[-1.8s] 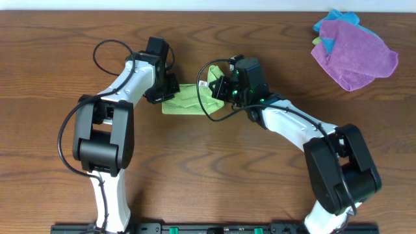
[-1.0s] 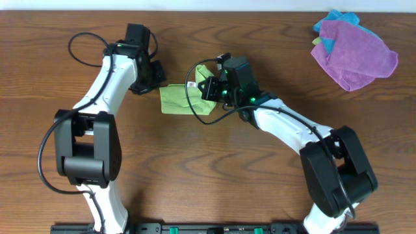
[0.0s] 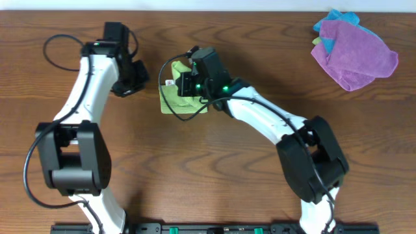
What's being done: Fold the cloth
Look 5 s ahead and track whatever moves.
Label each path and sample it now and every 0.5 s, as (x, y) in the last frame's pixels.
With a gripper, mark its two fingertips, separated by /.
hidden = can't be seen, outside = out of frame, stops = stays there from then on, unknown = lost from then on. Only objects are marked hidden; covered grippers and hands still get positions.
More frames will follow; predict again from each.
robot's left gripper: (140, 88)/(141, 88) (126, 89)/(126, 89) (126, 90)/(126, 90) (126, 91)/(126, 91) (125, 90)/(125, 89) (124, 86)/(125, 85) (129, 85)/(130, 85) (150, 87)/(151, 86) (152, 119)/(157, 114) (155, 134)/(173, 114) (161, 128)/(174, 108)
robot's right gripper: (176, 83)/(176, 83) (166, 96)/(166, 96) (164, 96)/(164, 96) (148, 95)/(171, 93) (142, 93)/(166, 90) (176, 88)/(203, 87) (222, 109)/(252, 102) (267, 136)/(300, 135) (275, 145)/(308, 148) stops

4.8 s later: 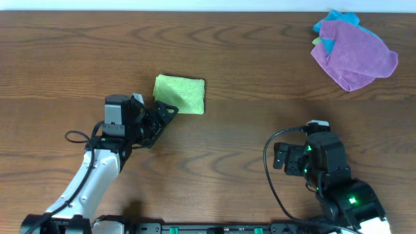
green cloth: (179, 94) (179, 94) (179, 94) (179, 94) (179, 94) (179, 94) (179, 96) (179, 98) (175, 93) (153, 89) (135, 97)
robot's left gripper: (163, 128)/(176, 109) (155, 124)/(168, 103) (159, 122)/(168, 100) (162, 115)/(169, 93) (168, 112)/(174, 89) (169, 108)/(173, 94) (170, 106)/(171, 105) (171, 105)/(171, 104) (168, 100)/(169, 99) (144, 88)/(144, 87) (127, 96)/(127, 95)

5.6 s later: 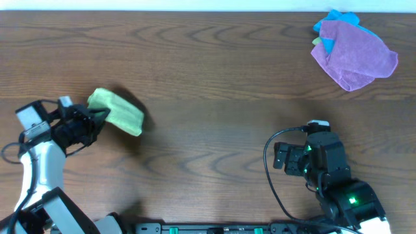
green cloth: (116, 111) (103, 120) (90, 129) (82, 133) (78, 136) (75, 140) (75, 143) (75, 148) stops
robot's left gripper: (107, 112)/(107, 112) (92, 122)/(92, 121) (82, 130)/(82, 130) (73, 136)/(73, 136) (68, 141)/(68, 141) (63, 149)/(64, 144) (54, 158)/(56, 144) (55, 162)/(57, 134) (55, 164)/(57, 135) (68, 159)/(69, 131) (100, 126)/(108, 105)

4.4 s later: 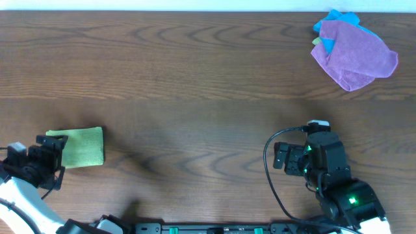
robot's left gripper: (64, 165)/(66, 136) (94, 131)/(102, 110) (116, 122)/(115, 93) (119, 89)/(140, 75) (108, 93)/(142, 92) (115, 131)/(148, 139) (113, 151)/(146, 157) (105, 159)/(136, 155) (108, 162)/(140, 159) stops

